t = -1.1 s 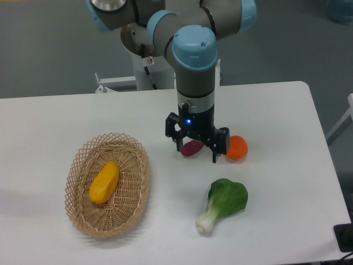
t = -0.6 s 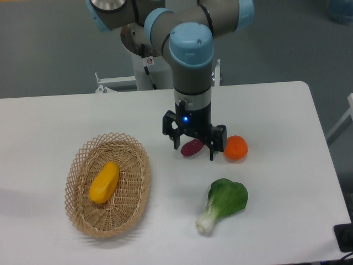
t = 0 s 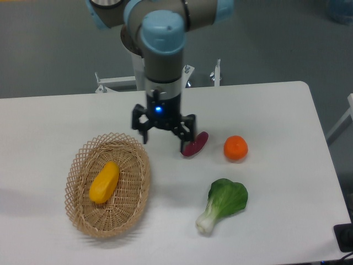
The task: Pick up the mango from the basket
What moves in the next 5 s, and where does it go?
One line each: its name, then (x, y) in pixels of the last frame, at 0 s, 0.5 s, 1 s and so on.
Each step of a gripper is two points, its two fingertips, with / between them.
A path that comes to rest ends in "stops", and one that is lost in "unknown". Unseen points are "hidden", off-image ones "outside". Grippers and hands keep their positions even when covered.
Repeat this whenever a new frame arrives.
yellow mango: (104, 182) (104, 182) (104, 182) (104, 182) (107, 183) (111, 185) (115, 187) (161, 169) (211, 148) (232, 136) (238, 133)
gripper: (182, 149)/(148, 141) (132, 171)/(100, 163) (116, 185)/(86, 175) (114, 190)/(87, 180) (114, 191)/(87, 181) (108, 192)/(94, 187) (109, 197)/(95, 192) (165, 176)/(149, 172) (221, 154)/(205, 149) (244, 139)/(228, 133) (247, 139)/(230, 132)

